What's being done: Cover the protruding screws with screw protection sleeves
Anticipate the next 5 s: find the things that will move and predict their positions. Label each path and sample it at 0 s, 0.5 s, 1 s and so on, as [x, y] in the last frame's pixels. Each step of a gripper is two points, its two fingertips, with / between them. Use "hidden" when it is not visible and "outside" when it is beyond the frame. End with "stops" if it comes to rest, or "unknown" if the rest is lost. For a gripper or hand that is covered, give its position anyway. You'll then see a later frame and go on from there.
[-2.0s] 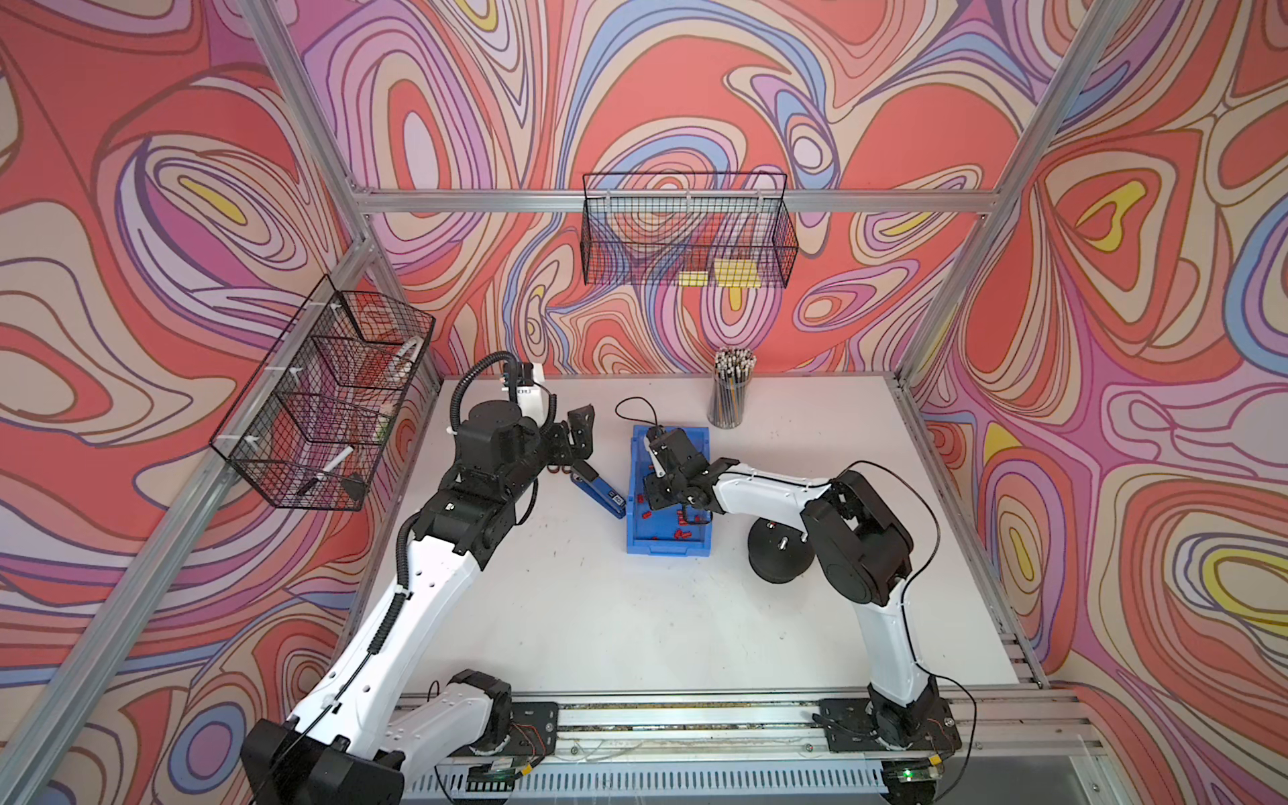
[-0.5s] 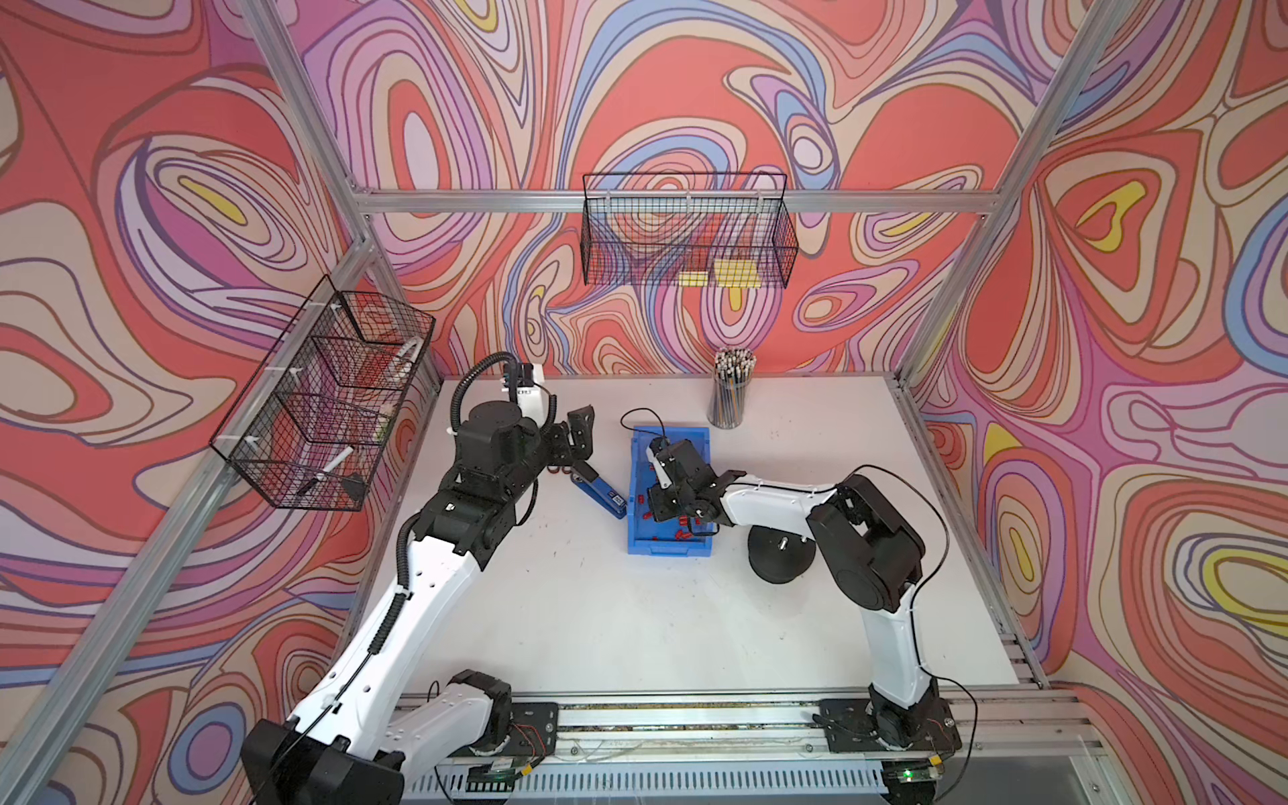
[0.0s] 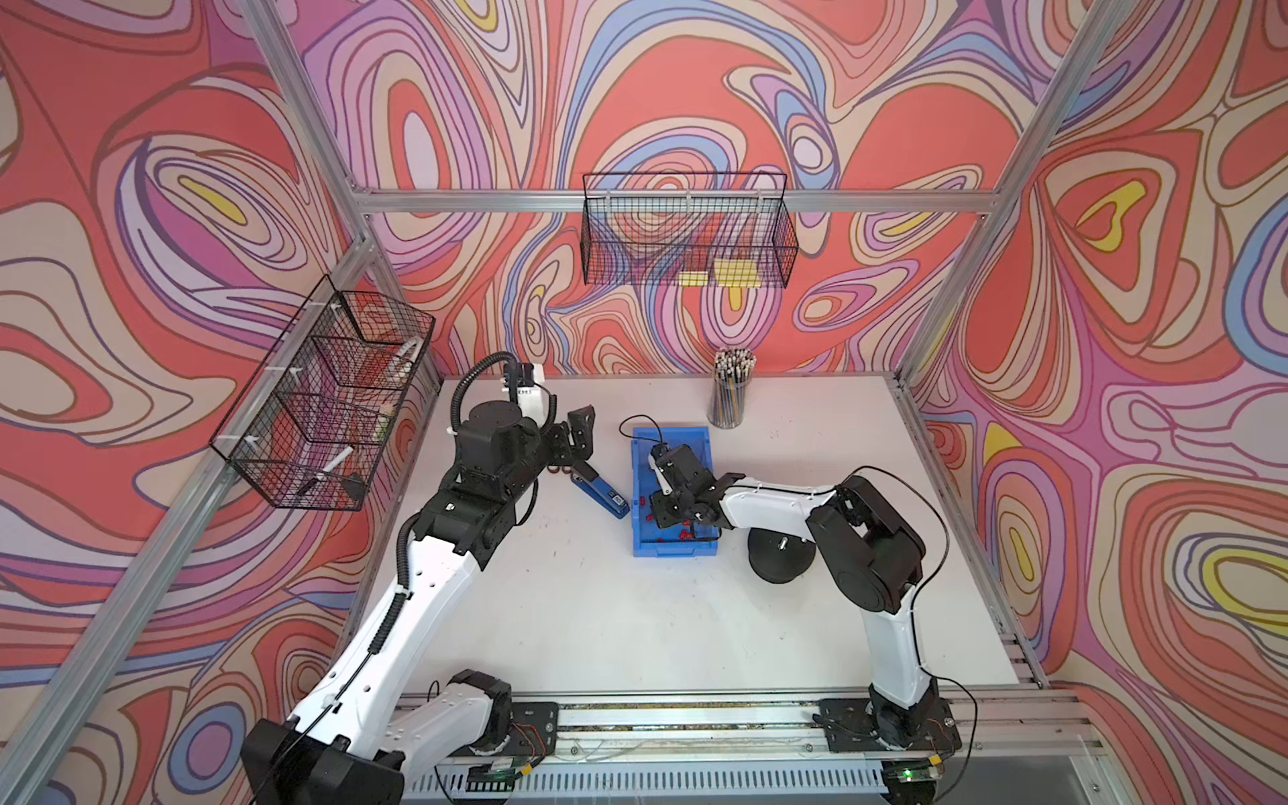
small red sleeve: hidden hidden hidden hidden [676, 477] [675, 481] [674, 488] [676, 489] [678, 468] [680, 439] [672, 416]
robot's left gripper: [543, 410]/[592, 410] [544, 411]/[592, 410] [544, 411]/[592, 410] [544, 410]/[592, 411] [604, 417]/[638, 437] [667, 476]/[677, 491] [673, 484]/[676, 490] [675, 486]/[677, 491] [677, 485]/[677, 487] [674, 440]/[675, 442] [664, 412]/[664, 413]
robot's right gripper: [655, 507]/[663, 504] [658, 511]/[666, 508] [661, 512]/[664, 511] [663, 505]/[663, 504] [676, 483]/[676, 483] [677, 487]/[677, 487] [676, 493]/[676, 493] [678, 493]/[678, 493] [678, 495]/[682, 487] [694, 471]/[702, 453] [677, 426]/[681, 409]

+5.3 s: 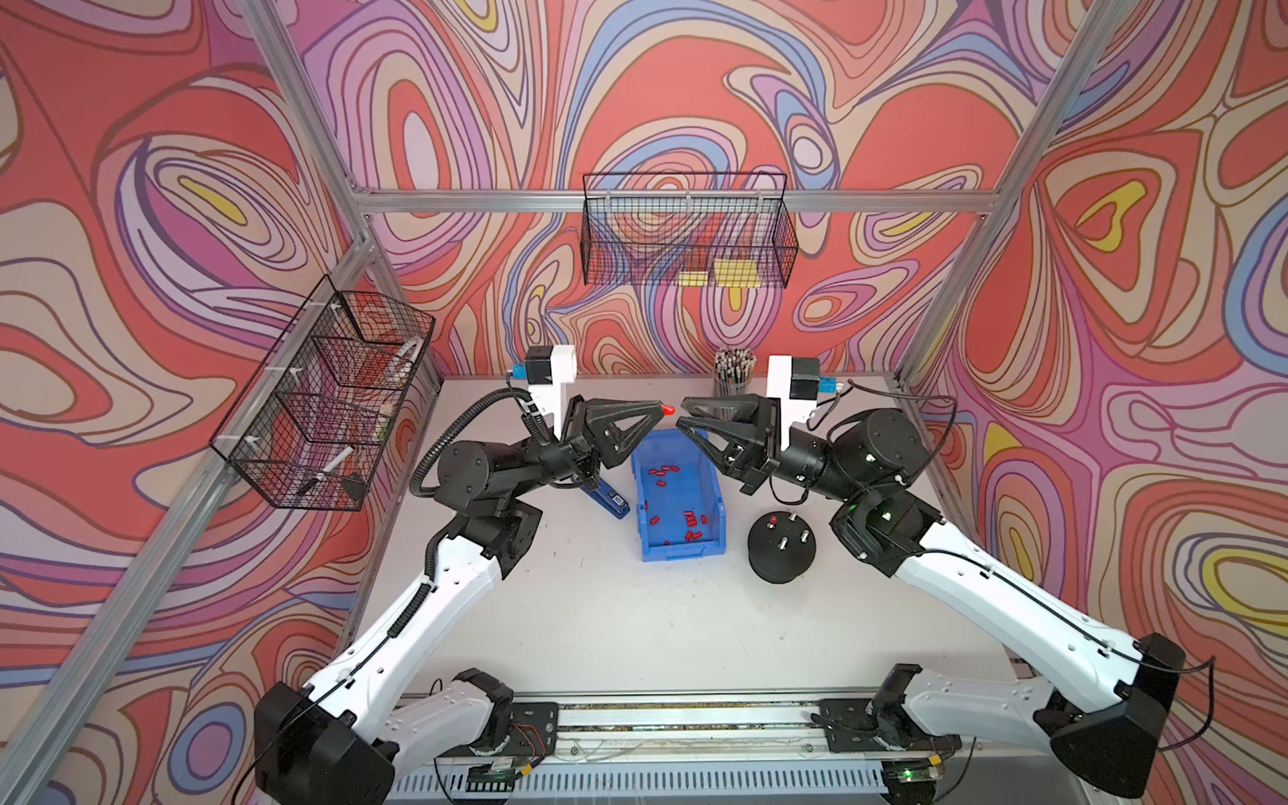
small red sleeve: [668, 411] [668, 411] [668, 411] [679, 413] [712, 425] hidden hidden hidden hidden hidden hidden
robot's left gripper: [663, 409]/[663, 410] [664, 407]/[664, 408] [665, 407]/[665, 409] [665, 404]/[666, 415] [594, 395]/[639, 436] [573, 421]/[627, 442] stops
robot's right gripper: [678, 419]/[682, 404] [673, 415]/[675, 404] [672, 410]/[674, 403] [672, 407]/[672, 406] [741, 431]/[741, 431] [793, 512]/[793, 512] stops

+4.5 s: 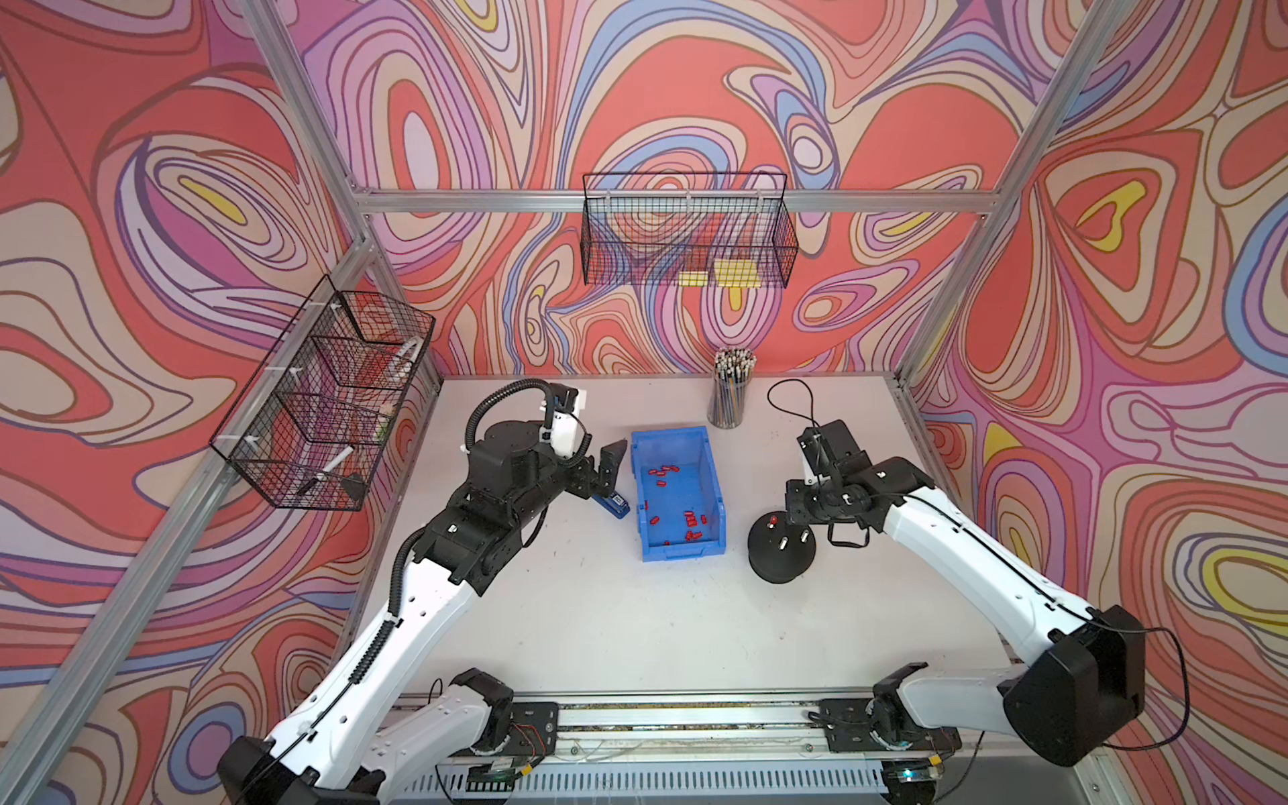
robot's left gripper: [571, 423]/[625, 443] [571, 423]/[625, 443] [571, 423]/[625, 443] [571, 423]/[626, 443] [572, 423]/[626, 443] [572, 423]/[626, 443] [572, 423]/[626, 444] [566, 422]/[621, 441] [540, 423]/[600, 436] stops
robot's right gripper: [799, 506]/[799, 506] [797, 506]/[797, 506] [797, 507]/[797, 507] [795, 505]/[796, 505] [792, 507]/[806, 507] [800, 497]/[804, 497] [800, 510]/[803, 510] [752, 475]/[760, 474] [674, 510]/[682, 508] [680, 512]/[690, 510] [685, 512]/[696, 510]

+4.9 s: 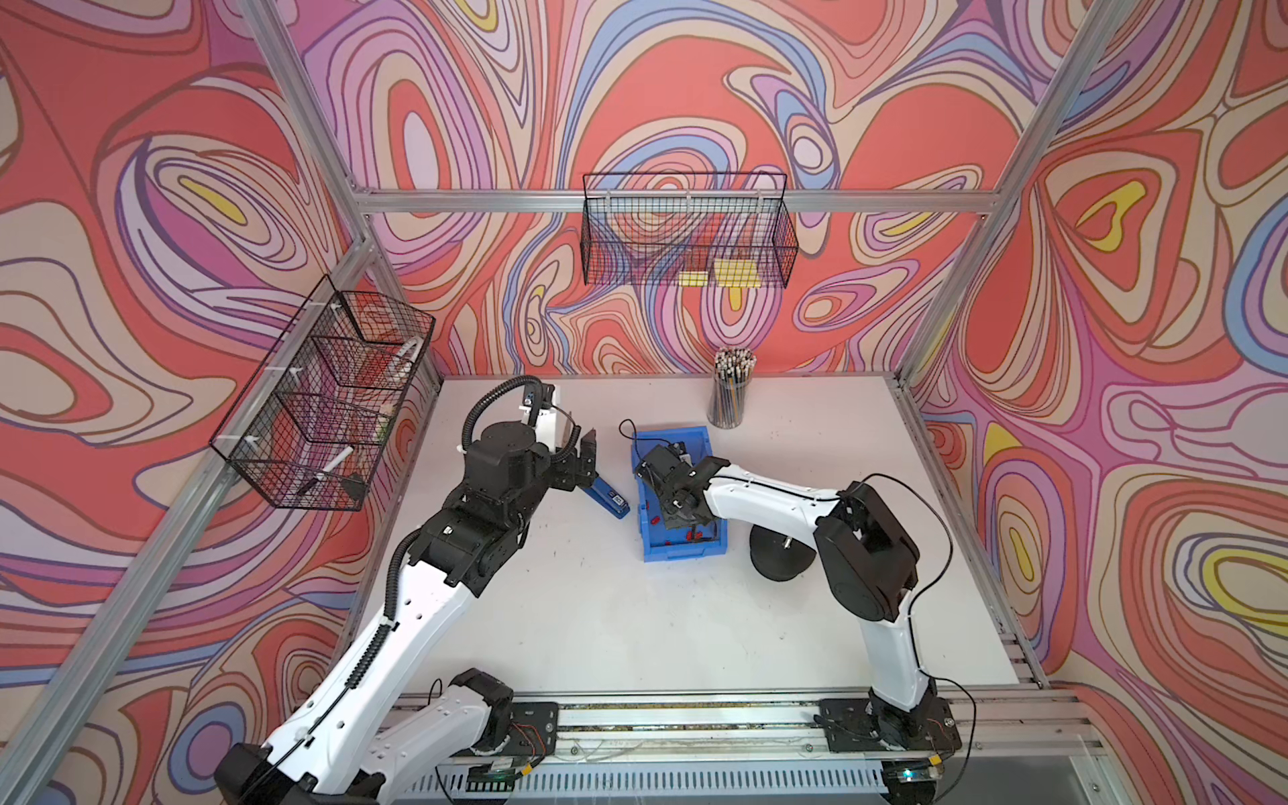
robot's left gripper: [533, 421]/[593, 433] [533, 421]/[593, 433] [533, 421]/[593, 433] [533, 421]/[593, 433] [533, 421]/[593, 433] [533, 421]/[593, 433] [533, 421]/[593, 433] [533, 421]/[593, 433] [533, 421]/[593, 433] [533, 421]/[593, 433] [560, 426]/[611, 447]

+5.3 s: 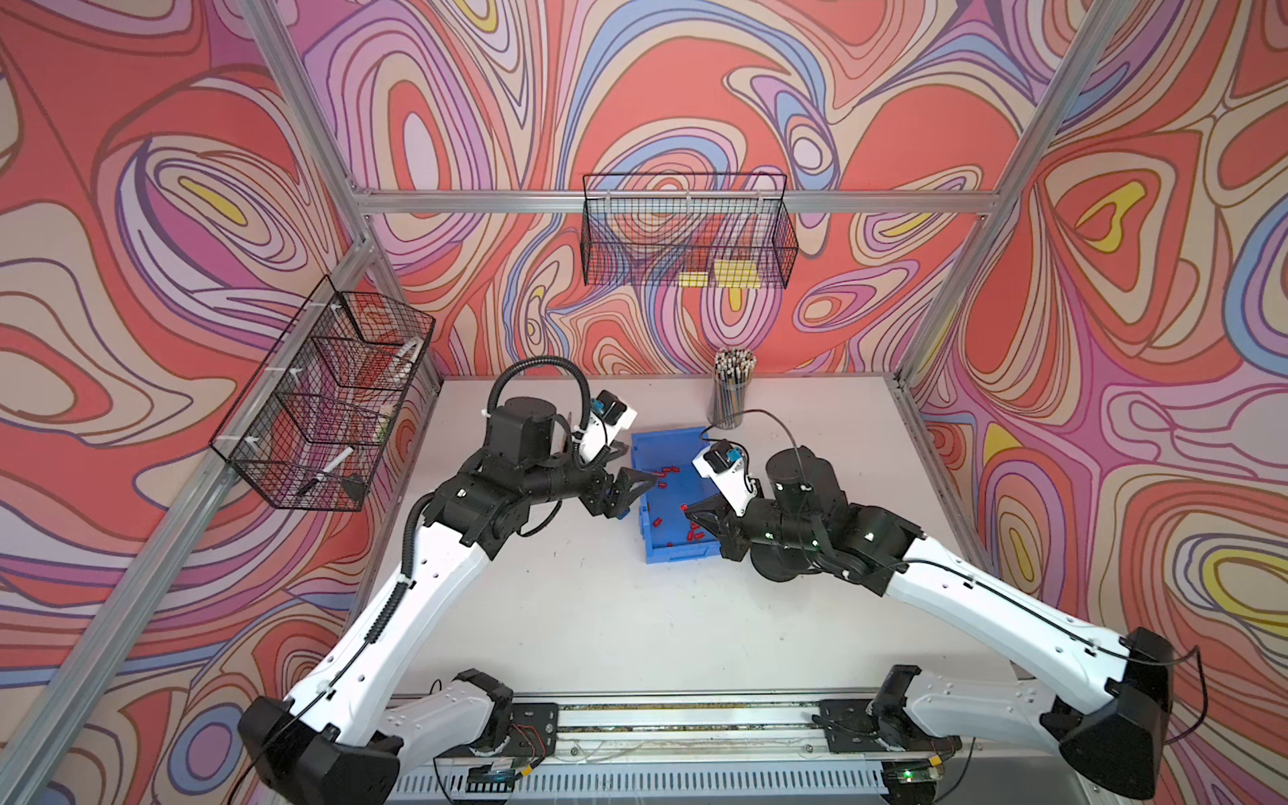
small red sleeve: [686, 509] [678, 515] [678, 513] [678, 513] [679, 512] [676, 496] [667, 465] [658, 433] stops
robot's left gripper: [629, 450]/[656, 479] [670, 498]/[677, 520] [676, 514]/[677, 522] [677, 516]/[677, 522] [676, 517]/[676, 519] [677, 501]/[677, 503] [664, 436]/[664, 439] stops
robot's right gripper: [687, 511]/[687, 511] [682, 516]/[682, 516] [677, 514]/[677, 514] [677, 515]/[677, 515] [679, 514]/[679, 514] [684, 511]/[689, 494] [691, 448]/[695, 432] [670, 440]/[672, 424] [666, 437]/[668, 420] stops

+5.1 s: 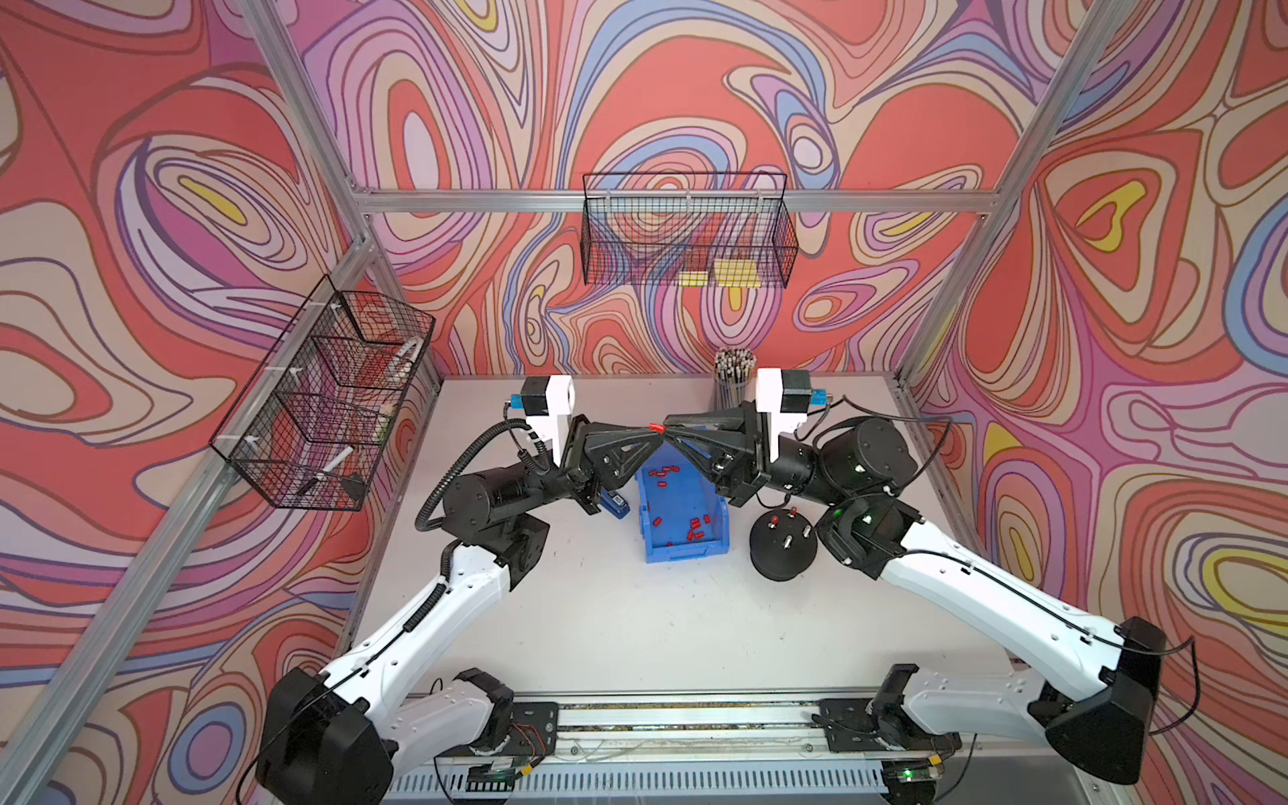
small red sleeve: [658, 427] [656, 427] [689, 433] [735, 447] hidden hidden hidden hidden hidden hidden hidden
robot's left gripper: [662, 436]/[662, 438] [662, 436]/[662, 438] [660, 416]/[659, 462] [588, 412]/[634, 452] [569, 430]/[624, 450] stops
robot's right gripper: [664, 430]/[665, 422] [662, 425]/[663, 422] [661, 423]/[661, 423] [740, 444]/[740, 444] [779, 521]/[779, 521] [793, 525]/[793, 525] stops

